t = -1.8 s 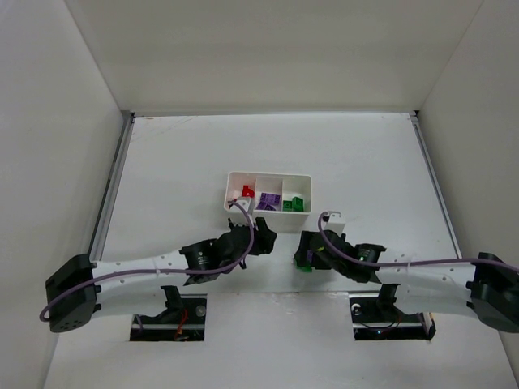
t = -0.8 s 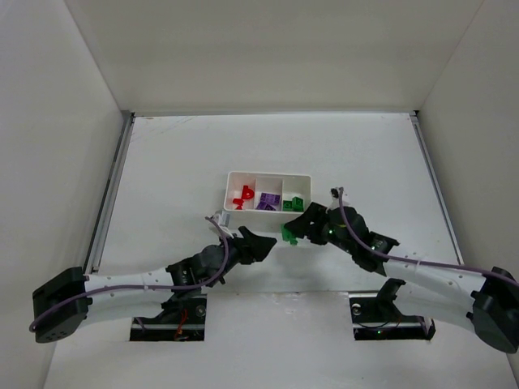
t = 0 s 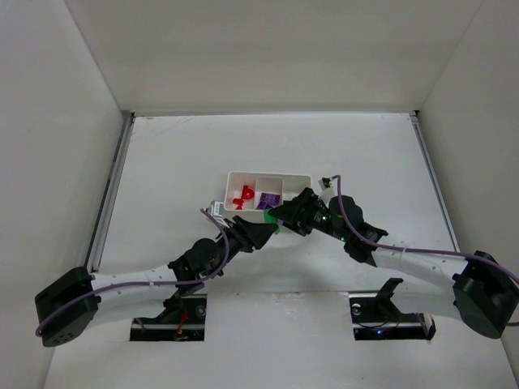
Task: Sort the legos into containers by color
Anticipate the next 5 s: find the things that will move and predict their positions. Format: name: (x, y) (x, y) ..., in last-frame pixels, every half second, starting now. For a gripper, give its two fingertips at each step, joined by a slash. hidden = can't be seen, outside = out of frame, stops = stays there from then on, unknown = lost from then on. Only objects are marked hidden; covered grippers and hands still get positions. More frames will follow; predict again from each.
green square lego brick: (276, 229) hidden hidden (247, 219) hidden (206, 238) hidden hidden hidden (267, 188) (287, 181)
green flat lego plate: (269, 216) (268, 215) (267, 215) (273, 217) (265, 210) (237, 187) (207, 176) (189, 171) (191, 172) (213, 176) (228, 182)
purple curved lego piece: hidden hidden hidden (280, 219) (270, 212) (242, 188) (212, 176) (195, 171) (197, 172) (218, 177) (232, 183)
robot's left gripper: (266, 224)/(275, 223) (272, 223)/(279, 222) (273, 222)/(279, 222) (270, 222)/(274, 222) (264, 217)/(267, 217) (233, 197)/(238, 195) (198, 180)/(203, 176) (189, 180)/(193, 176) (189, 181)/(193, 177) (210, 186)/(215, 182) (222, 190)/(225, 186)
robot's right gripper: (269, 212)/(277, 220) (267, 210)/(273, 219) (267, 209)/(274, 219) (270, 204)/(278, 215) (278, 203)/(286, 212) (256, 235)/(263, 235) (206, 245)/(225, 236) (196, 245)/(214, 235) (214, 240)/(223, 235) (258, 187)/(267, 185) (280, 188)/(289, 187)

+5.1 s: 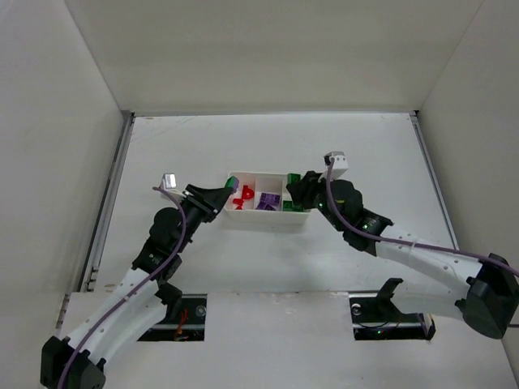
green flat lego plate: (231, 183) (241, 183) (247, 186) (255, 203) (255, 200) (255, 203) (253, 205) (247, 198) (247, 192) (253, 191) (270, 189)
purple curved lego piece: (235, 185) (245, 185) (251, 190) (259, 206) (260, 204) (260, 203) (265, 207) (273, 198) (272, 189) stops
robot's left gripper: (226, 191)/(230, 188) (236, 191)/(240, 187) (242, 195)/(245, 191) (248, 212)/(251, 207) (250, 209)/(251, 204) (251, 210)/(251, 204) (252, 214)/(252, 208) (241, 208)/(242, 202) (242, 200)/(245, 196) (241, 201)/(245, 197) (274, 196)/(281, 194)
robot's right gripper: (288, 185)/(297, 184) (288, 190)/(306, 190) (268, 202)/(285, 194) (254, 215)/(267, 203) (249, 222)/(261, 210) (248, 215)/(259, 205) (252, 217)/(260, 210) (265, 208)/(273, 202) (262, 198)/(271, 194) (262, 193)/(277, 189) (327, 179)/(329, 179)

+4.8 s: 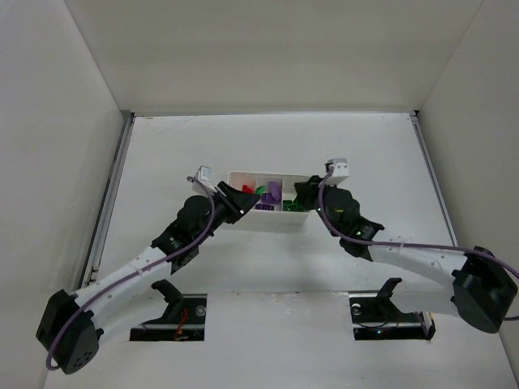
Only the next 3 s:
green flat lego plate: (259, 191) (289, 185) (300, 205) stops
robot's left gripper: (254, 199)/(259, 195) (291, 188)/(299, 187) (287, 188)/(309, 186) (245, 177)/(275, 171) (183, 209)/(209, 194) (171, 223)/(197, 205) (174, 225)/(200, 207)
robot's right gripper: (296, 183)/(301, 182) (329, 181)/(338, 185) (331, 180)/(341, 184) (335, 181)/(341, 184) (342, 180)/(348, 184) (346, 178)/(357, 186) (342, 183)/(354, 191)

